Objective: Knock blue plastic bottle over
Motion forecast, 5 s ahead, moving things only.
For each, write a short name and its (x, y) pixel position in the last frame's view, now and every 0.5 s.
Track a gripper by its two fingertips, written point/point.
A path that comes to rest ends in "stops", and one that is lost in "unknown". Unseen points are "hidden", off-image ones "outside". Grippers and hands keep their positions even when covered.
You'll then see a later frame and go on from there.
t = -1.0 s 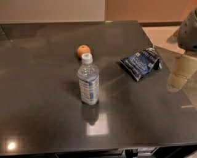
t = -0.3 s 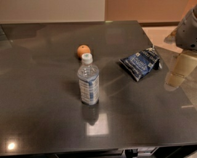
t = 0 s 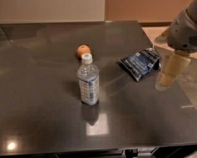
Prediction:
clear plastic bottle with blue label: (89, 81) (89, 81) (89, 81) (89, 81) (89, 81) (89, 81) (89, 80) (90, 79) (91, 77) (96, 73) (100, 69)
robot gripper: (160, 88)/(156, 41) (141, 89)/(136, 41) (120, 92)/(117, 44) (107, 95)/(108, 47) (98, 97)/(101, 50) (94, 98)/(98, 52) (92, 94)/(96, 55) (92, 88)/(95, 59) (91, 82)/(93, 63) (96, 78)/(95, 60) (101, 74)/(98, 57)

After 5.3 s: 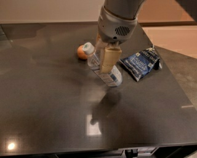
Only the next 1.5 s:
clear plastic bottle with blue label: (103, 66) (99, 74) (97, 79) (97, 81)
robot gripper: (104, 72)/(99, 56) (101, 78)/(94, 62) (99, 84)/(91, 69) (98, 88)/(89, 73)

